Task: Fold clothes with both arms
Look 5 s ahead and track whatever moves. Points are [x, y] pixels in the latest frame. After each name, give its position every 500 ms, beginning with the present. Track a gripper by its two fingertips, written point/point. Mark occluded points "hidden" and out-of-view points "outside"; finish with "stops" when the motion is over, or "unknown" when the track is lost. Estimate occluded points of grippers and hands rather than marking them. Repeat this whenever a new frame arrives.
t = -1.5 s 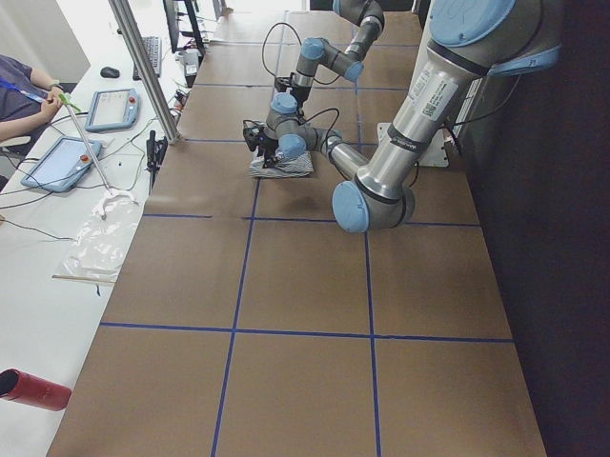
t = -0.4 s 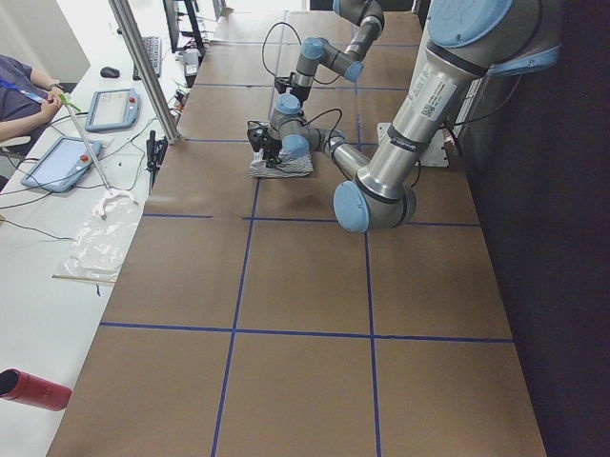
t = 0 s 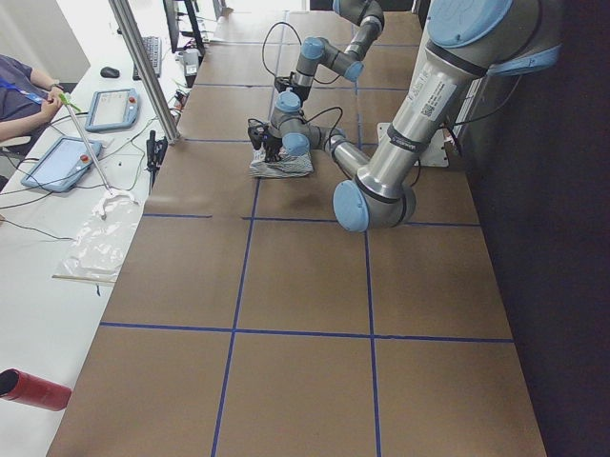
robot's left gripper: [267, 162]/[267, 161] [257, 162]/[257, 162] [253, 163]/[252, 162] [253, 166]/[250, 159] [252, 169]/[245, 151] stops
robot's right gripper: [290, 126]/[290, 126] [288, 124]/[287, 124] [279, 126]/[279, 126] [276, 132]/[273, 127] [275, 130]/[270, 118] [288, 131]/[282, 118] [295, 139]/[289, 124] [296, 141]/[289, 125] [291, 138]/[285, 123] [284, 132]/[277, 117] [285, 133]/[278, 118]

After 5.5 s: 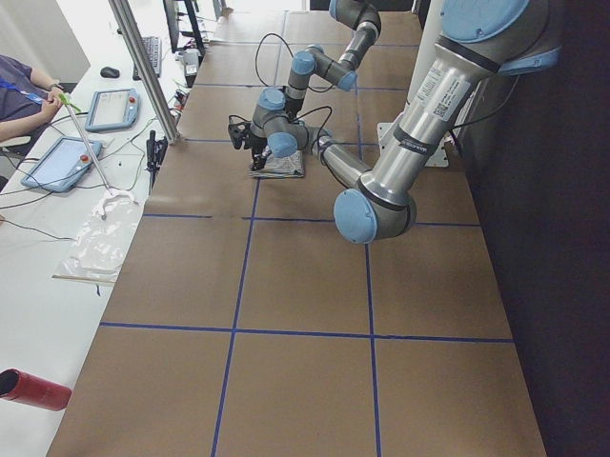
robot's left gripper: [254, 170]/[247, 151] [254, 170]/[247, 150] [255, 169]/[247, 150] [254, 168]/[247, 149] [254, 168]/[247, 148] [254, 167]/[248, 147] [250, 176]/[250, 155] [231, 216]/[242, 194] [237, 270]/[259, 248] [241, 307]/[264, 283] [244, 339]/[264, 310]
robot's right gripper: [289, 137]/[284, 125] [285, 133]/[285, 131] [276, 125]/[275, 124] [263, 115]/[263, 115] [260, 117]/[258, 109] [254, 106]/[252, 94] [252, 69]/[250, 58] [266, 29]/[262, 20] [292, 6]/outside [298, 6]/[294, 0] [299, 6]/[295, 0]

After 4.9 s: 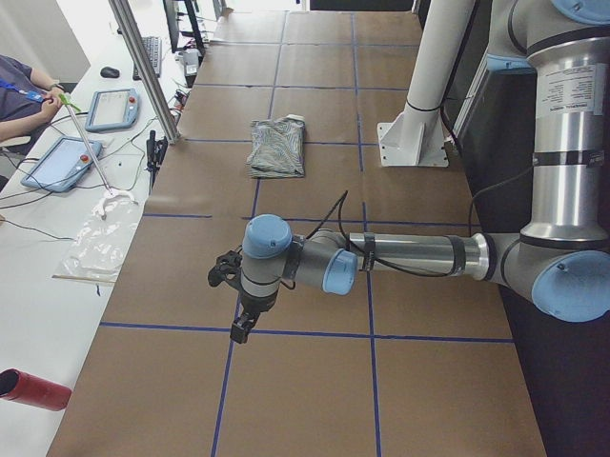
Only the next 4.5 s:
robot's left gripper: [243, 337]/[264, 309] [256, 341]/[274, 309] [262, 338]/[278, 305] [263, 339]/[279, 306] [263, 341]/[279, 308] [264, 343]/[280, 309] [265, 344]/[280, 310] [266, 344]/[278, 310] stops

